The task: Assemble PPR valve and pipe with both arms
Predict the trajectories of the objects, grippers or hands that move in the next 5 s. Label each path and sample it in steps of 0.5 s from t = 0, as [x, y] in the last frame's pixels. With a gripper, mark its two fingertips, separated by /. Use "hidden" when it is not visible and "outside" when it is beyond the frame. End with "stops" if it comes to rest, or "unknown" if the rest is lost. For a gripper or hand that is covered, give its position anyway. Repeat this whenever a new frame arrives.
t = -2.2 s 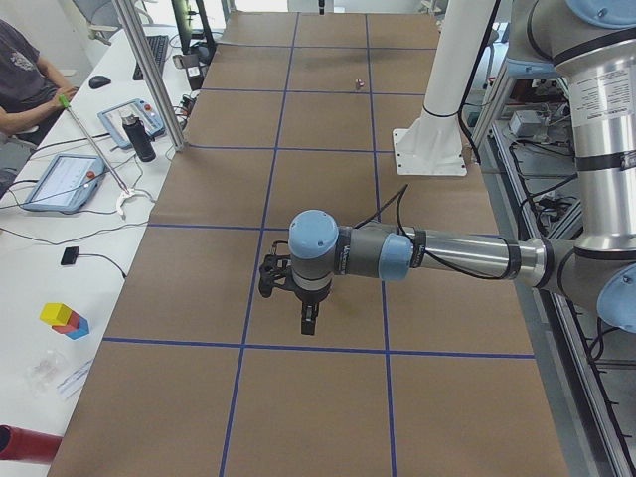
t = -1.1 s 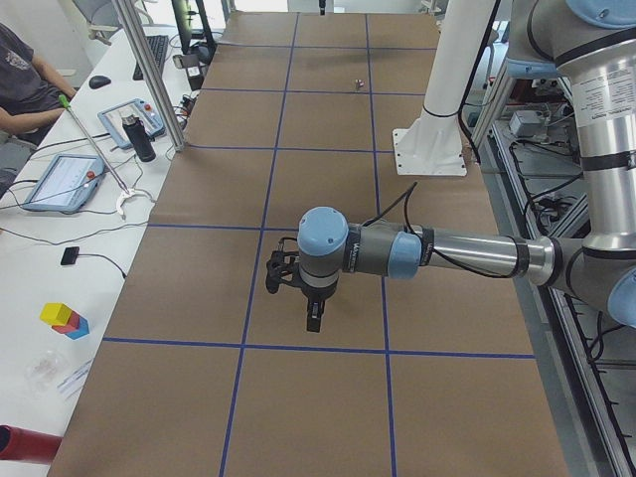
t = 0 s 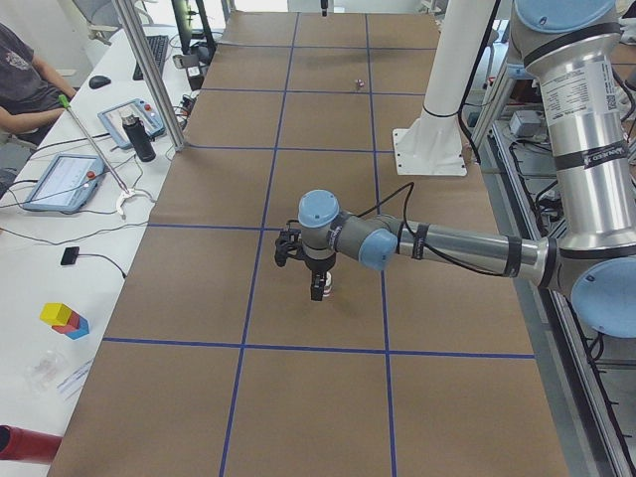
white PPR valve: [326, 285] [326, 285] [326, 285] [326, 285] [326, 285] [326, 284] [325, 282] [324, 281] [324, 241] [323, 180] [318, 144]
robot's left gripper: [319, 297]/[323, 268] [323, 289]/[327, 261] [325, 288]/[329, 261] [324, 290]/[328, 264] [325, 291]/[329, 265] [325, 289]/[329, 269] [325, 288]/[328, 271] [325, 283]/[327, 273] [325, 255]/[327, 245] [325, 176]/[324, 168] [319, 132]/[317, 126]

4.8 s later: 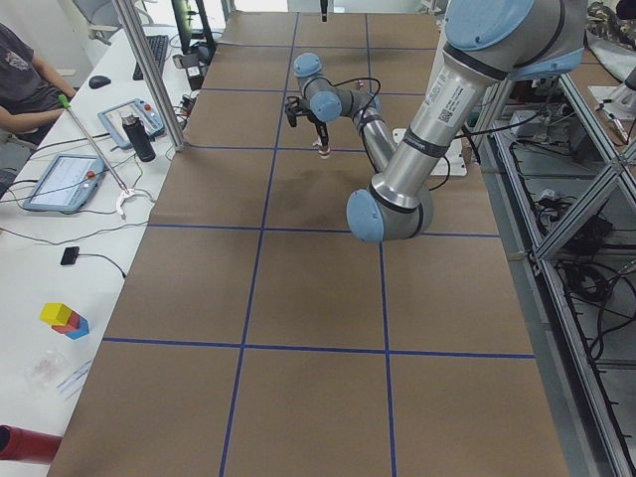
white PPR valve: [323, 148] [313, 140] stops
robot's left gripper: [325, 144]/[323, 137] [313, 132]/[312, 126] [311, 136]/[310, 130] [311, 137]/[310, 131] [312, 137]/[311, 131] [313, 138]/[311, 132] [313, 138]/[312, 130] [316, 136]/[314, 123] [325, 150]/[324, 136] [326, 158]/[326, 144] [326, 161]/[326, 146]
robot's right gripper: [325, 21]/[325, 15] [325, 21]/[325, 15] [325, 21]/[325, 15] [325, 21]/[325, 15] [325, 22]/[325, 15] [325, 22]/[325, 15] [325, 22]/[325, 15] [324, 25]/[323, 18] [322, 52]/[323, 45] [340, 76]/[340, 68] [356, 81]/[354, 73]

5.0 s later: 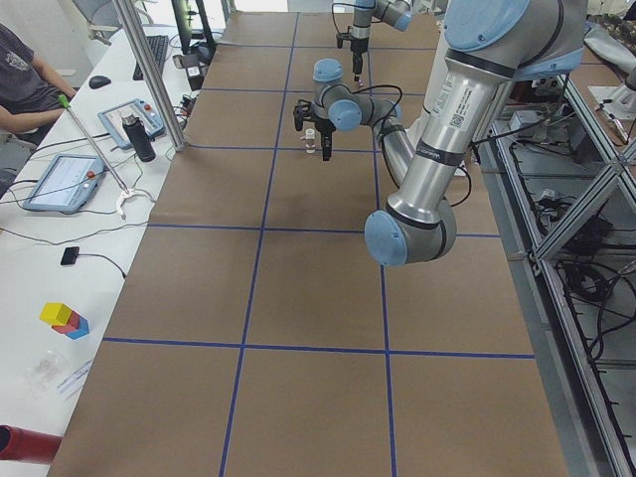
small metal pipe fitting: [359, 84] [359, 84] [359, 84] [359, 84] hidden hidden hidden hidden hidden [311, 115] [310, 118]
robot's left gripper: [326, 161]/[326, 146] [326, 162]/[326, 147] [327, 161]/[326, 146] [327, 161]/[326, 146] [327, 161]/[326, 146] [327, 161]/[326, 146] [329, 165]/[329, 150] [329, 179]/[329, 164] [326, 186]/[328, 171] stops
robot's right gripper: [356, 81]/[355, 73] [359, 83]/[357, 75] [361, 85]/[359, 78] [361, 87]/[359, 80] [360, 86]/[360, 83] [357, 83]/[357, 80] [349, 85]/[348, 82] [332, 98]/[333, 95] [320, 112]/[321, 108] [313, 115]/[314, 112] [310, 119]/[311, 115]

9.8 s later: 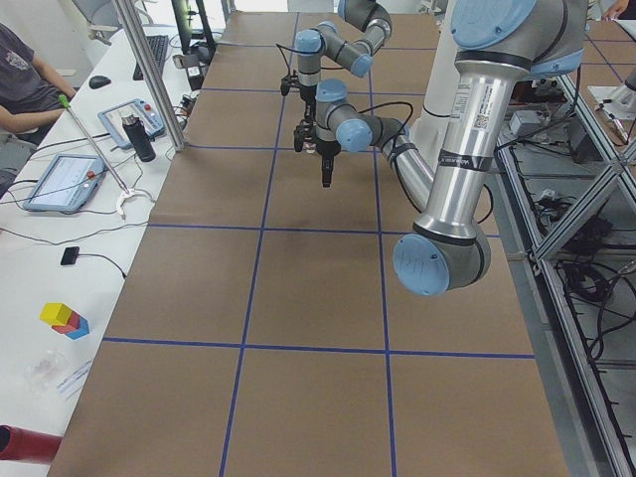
robot's left gripper: [326, 187]/[328, 167] [326, 186]/[328, 167] [326, 187]/[328, 167] [325, 186]/[327, 167] [321, 201]/[325, 180] [297, 254]/[308, 229] [283, 305]/[297, 275] [283, 324]/[296, 292] [287, 329]/[299, 296] [291, 329]/[299, 294] [291, 327]/[299, 292]
robot's right gripper: [311, 129]/[312, 125] [312, 129]/[313, 125] [311, 131]/[314, 122] [313, 125]/[316, 112] [318, 95]/[321, 85] [315, 60]/[315, 49] [319, 25]/[319, 17] [324, 13]/[321, 6] stops

